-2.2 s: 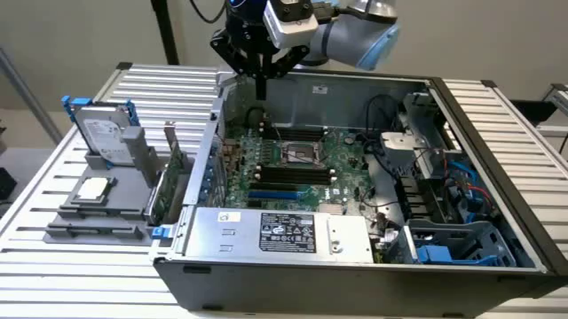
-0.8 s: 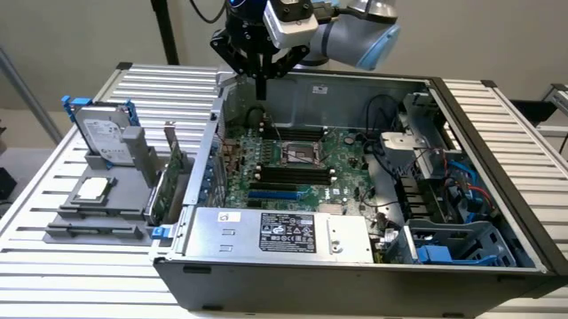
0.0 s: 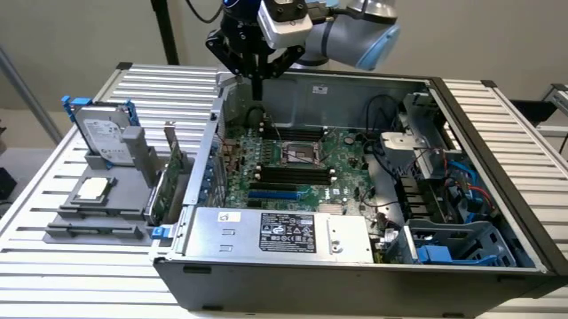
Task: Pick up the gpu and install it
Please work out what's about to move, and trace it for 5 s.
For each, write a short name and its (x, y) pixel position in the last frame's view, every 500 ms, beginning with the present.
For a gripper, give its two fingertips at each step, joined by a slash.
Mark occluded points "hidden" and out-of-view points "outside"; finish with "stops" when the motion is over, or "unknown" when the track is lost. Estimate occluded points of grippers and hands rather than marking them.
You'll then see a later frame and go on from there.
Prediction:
black two-finger gripper: (255, 99)/(260, 99) (246, 100)/(251, 100) (236, 101)/(241, 101) (224, 101)/(229, 101) (212, 102)/(217, 102) (199, 103)/(205, 103) (187, 105)/(192, 105) (174, 107)/(179, 107) (161, 109)/(166, 109) (149, 111)/(154, 111) (144, 111)/(149, 111)

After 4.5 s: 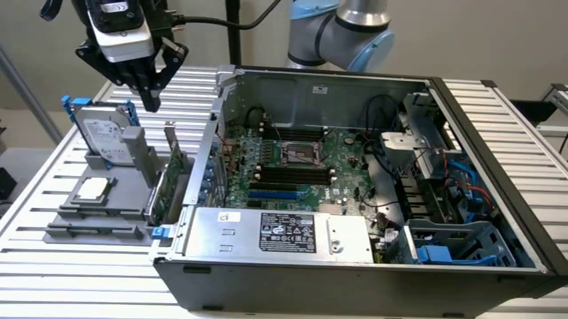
black two-finger gripper: (149, 111)/(154, 111) (144, 111)/(149, 111) (140, 112)/(146, 112) (138, 111)/(148, 112) (132, 111)/(154, 113) (132, 111)/(154, 113) (132, 112)/(154, 113) (132, 114)/(154, 116) (133, 118)/(154, 120) (134, 124)/(155, 126) (135, 128)/(156, 130)

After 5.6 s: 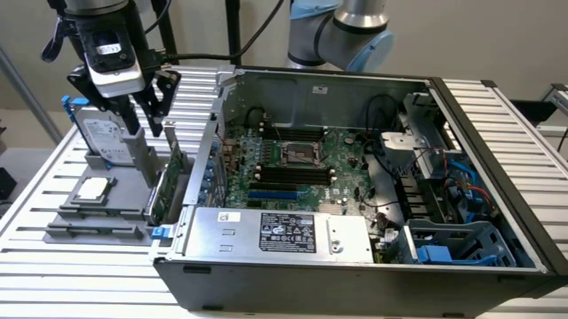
black two-finger gripper: (136, 134)/(156, 136) (137, 138)/(157, 140) (139, 143)/(158, 144) (141, 147)/(160, 149) (143, 151)/(161, 153) (145, 155)/(163, 157) (147, 160)/(165, 161) (149, 164)/(166, 166) (150, 168)/(168, 170) (152, 173)/(170, 175) (154, 177)/(171, 179)

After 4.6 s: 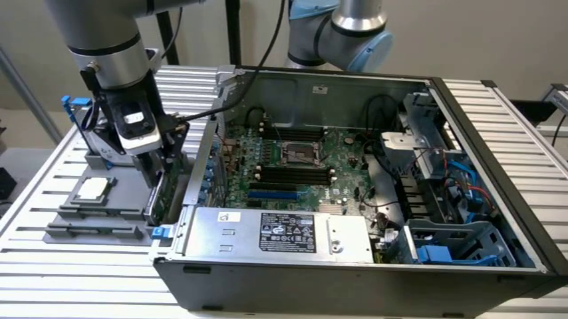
black two-finger gripper: (153, 174)/(170, 175) (154, 178)/(172, 179) (155, 180)/(172, 182) (156, 182)/(173, 183) (156, 183)/(173, 184) (157, 184)/(174, 186) (157, 184)/(174, 186) stops

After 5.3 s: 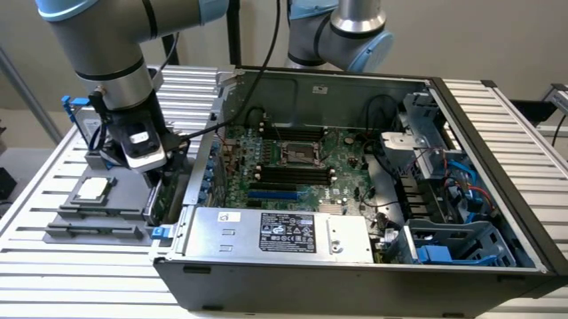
green graphics card: (164, 185) (164, 185) (164, 185) (164, 185) (164, 185) (164, 185) (163, 183) (161, 180) (158, 175) (154, 169) (150, 160)
black two-finger gripper: (162, 185)/(169, 186) (162, 185)/(169, 186) (162, 185)/(169, 186) (162, 185)/(169, 186) (162, 185)/(169, 186) (162, 184)/(169, 185) (160, 182)/(167, 182) (158, 178)/(165, 178) (155, 170)/(162, 171) (150, 161)/(158, 162) (146, 151)/(154, 152)

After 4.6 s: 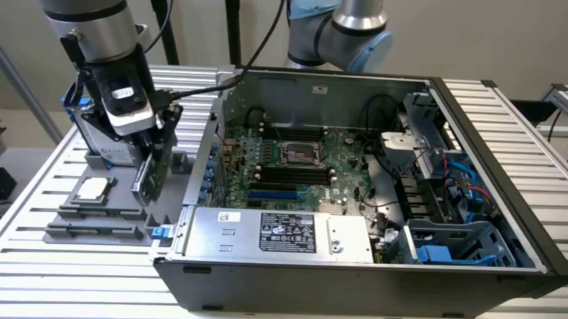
green graphics card: (154, 167) (150, 159) (147, 148) (144, 137) (146, 126) (154, 113) (166, 102) (179, 93) (197, 91) (215, 92) (232, 95)
black two-finger gripper: (149, 159)/(157, 160) (145, 149)/(153, 150) (141, 138)/(150, 139) (138, 126)/(146, 127) (138, 113)/(148, 114) (147, 101)/(158, 102) (158, 89)/(170, 90) (172, 78)/(185, 79) (190, 76)/(204, 77) (209, 76)/(223, 77) (228, 79)/(242, 80)

